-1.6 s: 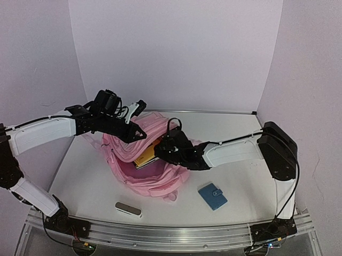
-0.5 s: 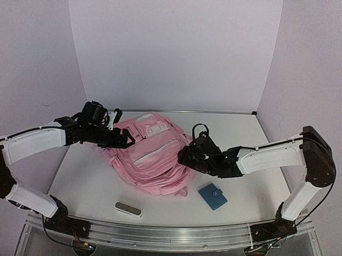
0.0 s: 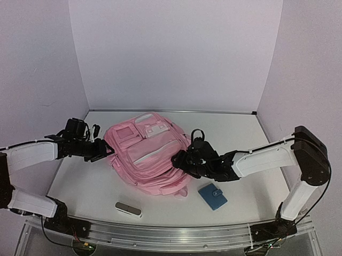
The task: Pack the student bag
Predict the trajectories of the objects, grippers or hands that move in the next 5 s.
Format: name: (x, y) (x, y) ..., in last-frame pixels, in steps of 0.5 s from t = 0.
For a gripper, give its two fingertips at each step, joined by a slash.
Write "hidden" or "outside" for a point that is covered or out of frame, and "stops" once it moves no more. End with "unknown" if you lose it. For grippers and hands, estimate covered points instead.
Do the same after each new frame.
left gripper: (114, 151)/(110, 154) (115, 153)/(112, 156) (116, 155)/(114, 157) (116, 156)/(115, 158) (115, 157)/(113, 159) (119, 164)/(118, 165) (131, 173)/(129, 174) (142, 181)/(140, 182) (150, 180)/(147, 182) (144, 163)/(135, 167) (129, 158)/(118, 164)
right gripper: (172, 158)/(174, 166) (172, 159)/(174, 166) (172, 159)/(174, 166) (172, 159)/(174, 166) (172, 161)/(174, 167) (173, 163)/(174, 168) (174, 164)/(176, 168) (175, 165)/(177, 168) (176, 163)/(178, 168) (176, 158)/(179, 168) (158, 169)/(164, 181)

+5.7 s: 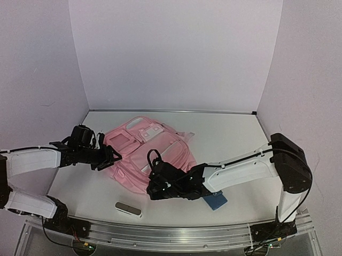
pink backpack: (148, 157) (147, 156) (147, 154) (146, 152) (148, 152) (151, 154) (153, 156) (156, 158) (157, 162) (155, 163) (153, 163)
left gripper: (122, 157)/(114, 164) (119, 156)/(114, 161) (117, 156)/(115, 158) (116, 151)/(115, 153) (131, 141)/(125, 146) (151, 142)/(141, 149) (165, 152)/(155, 161) (171, 159)/(160, 169) (165, 162)/(151, 175) (161, 164)/(145, 177) (158, 164)/(142, 177)
right gripper: (148, 189)/(151, 198) (149, 185)/(153, 192) (151, 181)/(155, 186) (166, 170)/(169, 175) (180, 161)/(183, 167) (182, 161)/(185, 166) (185, 161)/(187, 165) (190, 160)/(191, 162) (193, 154)/(194, 156) (188, 147)/(189, 149) (180, 140)/(181, 142)

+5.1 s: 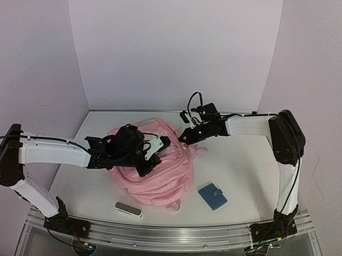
pink backpack: (152, 163) (158, 159) (172, 158) (169, 159) (168, 159) (168, 159) (167, 159) (167, 159) (166, 159) stops
left gripper: (158, 164)/(142, 177) (164, 162)/(149, 172) (166, 159)/(151, 168) (154, 162)/(142, 169) (137, 155)/(127, 162) (123, 159)/(111, 168) (124, 162)/(115, 171) (125, 162)/(119, 168) (125, 162)/(122, 165) (124, 161)/(123, 163) (123, 160)/(122, 162)
right gripper: (178, 139)/(180, 141) (187, 140)/(189, 142) (205, 144)/(206, 146) (212, 135)/(221, 143) (191, 151)/(204, 158) (175, 160)/(189, 166) (171, 164)/(184, 169) (171, 168)/(180, 171) (171, 171)/(175, 174) (167, 174)/(169, 177) (157, 177)/(159, 181)

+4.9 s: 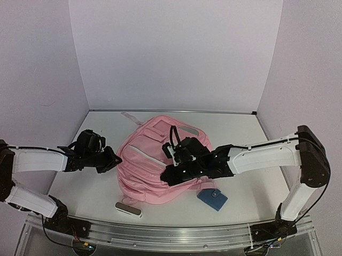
pink backpack: (164, 160) (164, 161) (169, 161) (171, 160) (173, 160) (174, 161) (174, 161) (171, 161) (172, 163) (173, 165) (174, 166)
left gripper: (122, 160)/(121, 162) (123, 161)/(122, 163) (129, 161)/(128, 164) (135, 157)/(129, 163) (142, 162)/(134, 169) (148, 171)/(141, 175) (146, 169)/(143, 171) (141, 166)/(139, 168) (141, 161)/(139, 163) (141, 155)/(140, 157) (141, 149)/(140, 151)
right gripper: (160, 177)/(162, 180) (149, 178)/(151, 183) (142, 170)/(144, 174) (147, 165)/(152, 170) (155, 158)/(162, 165) (162, 152)/(169, 161) (157, 154)/(164, 165) (151, 168)/(157, 177) (157, 172)/(162, 179) (165, 172)/(169, 178) (171, 171)/(175, 177)

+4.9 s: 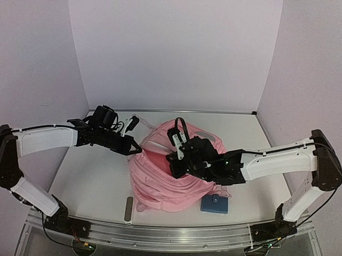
left gripper: (142, 150)/(141, 152) (135, 142)/(134, 145) (135, 144)/(134, 146) (135, 145)/(134, 147) (138, 145)/(136, 147) (142, 143)/(141, 145) (145, 142)/(144, 144) (146, 140)/(144, 143) (147, 136)/(145, 138) (145, 141)/(141, 143) (146, 139)/(140, 142)
right gripper: (172, 172)/(176, 178) (167, 165)/(170, 170) (151, 168)/(156, 171) (144, 167)/(148, 171) (148, 166)/(151, 170) (155, 166)/(158, 169) (158, 166)/(161, 169) (159, 166)/(162, 169) (159, 167)/(162, 170) (158, 167)/(161, 170) (159, 164)/(162, 168)

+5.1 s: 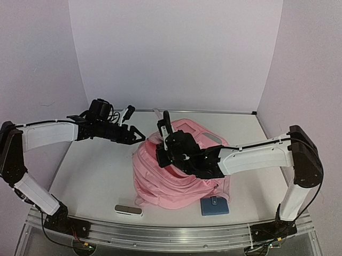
pink backpack: (179, 164) (181, 165) (185, 164) (189, 163) stops
white and grey stapler: (129, 211) (129, 211) (129, 211) (129, 211) (129, 211) (129, 211) (129, 210) (129, 206) (137, 174) (144, 167) (144, 166)
left gripper: (146, 138)/(140, 141) (148, 144)/(147, 146) (154, 141)/(152, 143) (156, 136)/(154, 138) (140, 124)/(129, 129) (133, 137)/(118, 145) (130, 146)/(114, 155) (132, 149)/(116, 158) (136, 151)/(123, 162) (142, 153)/(129, 163) (144, 156)/(134, 165)
right gripper: (159, 164)/(162, 167) (161, 162)/(163, 165) (170, 154)/(172, 157) (174, 146)/(178, 152) (145, 149)/(161, 167) (135, 192)/(151, 205) (130, 215)/(146, 225) (132, 213)/(149, 223) (139, 183)/(155, 198) (145, 174)/(160, 191) (146, 173)/(161, 190)

